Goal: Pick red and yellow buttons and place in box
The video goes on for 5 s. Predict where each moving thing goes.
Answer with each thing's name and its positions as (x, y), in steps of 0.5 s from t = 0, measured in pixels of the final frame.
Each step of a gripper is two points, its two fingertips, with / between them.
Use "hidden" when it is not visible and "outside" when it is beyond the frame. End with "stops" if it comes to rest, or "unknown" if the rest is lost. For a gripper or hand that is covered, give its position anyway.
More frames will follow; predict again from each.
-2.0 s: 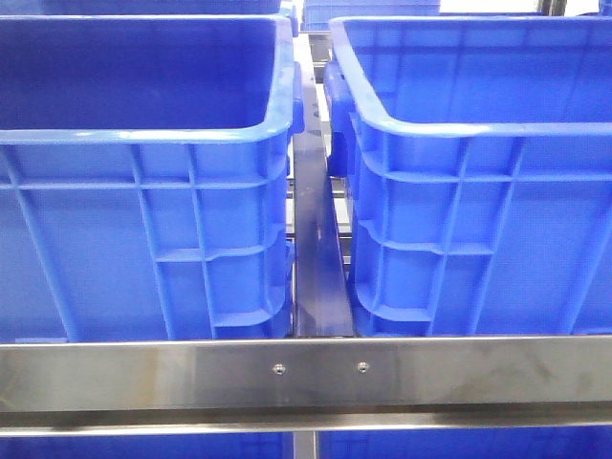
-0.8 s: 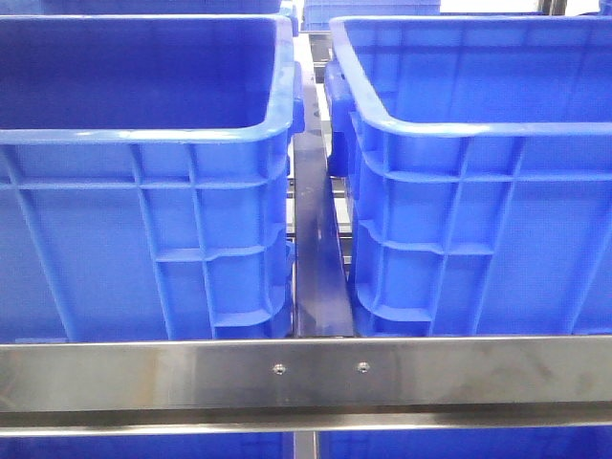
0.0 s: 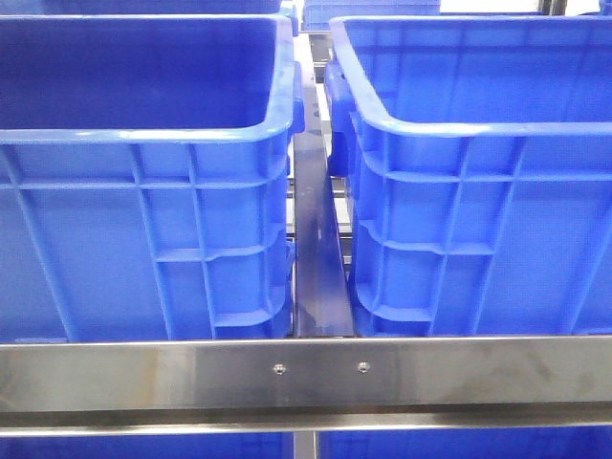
left gripper: outside outside (27, 67)/(0, 75) (62, 109)/(7, 116) (76, 136)/(11, 142) (80, 148)/(16, 155) (88, 160)/(30, 167) (76, 168)/(33, 173) (55, 151)/(23, 155) outside outside

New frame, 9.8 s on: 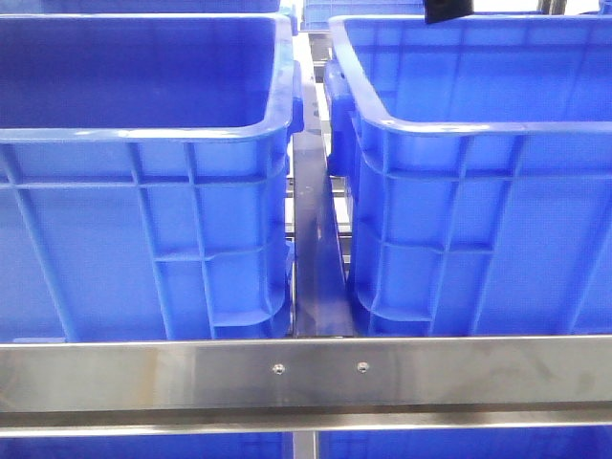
red push button: hidden hidden hidden hidden hidden (533, 14) (519, 68) (504, 107) (500, 128) hidden hidden
right gripper: outside outside outside outside outside (509, 10)/(532, 39) (490, 63)/(510, 94) (468, 111)/(487, 139) (462, 135)/(481, 162) (461, 126)/(491, 176) (457, 98)/(493, 162)

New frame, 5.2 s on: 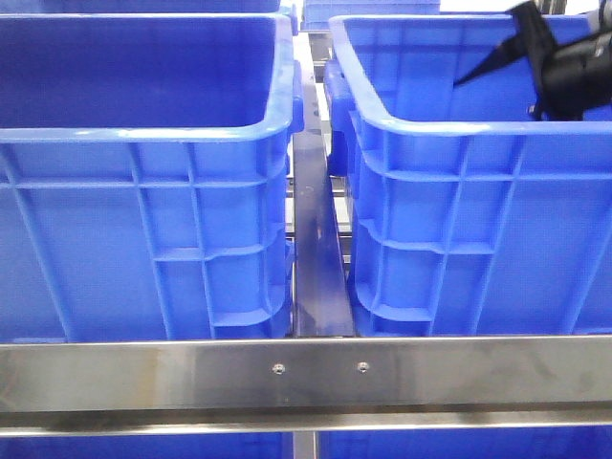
right gripper: (454, 84)/(491, 148) (481, 0)/(516, 37) outside outside outside outside outside outside outside outside outside

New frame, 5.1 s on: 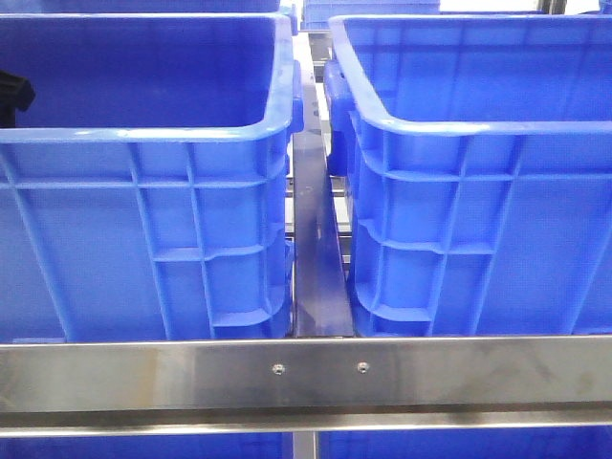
left gripper: (5, 158)/(0, 153) (4, 182)/(0, 179) (0, 184)/(0, 182) outside outside outside outside outside outside outside outside

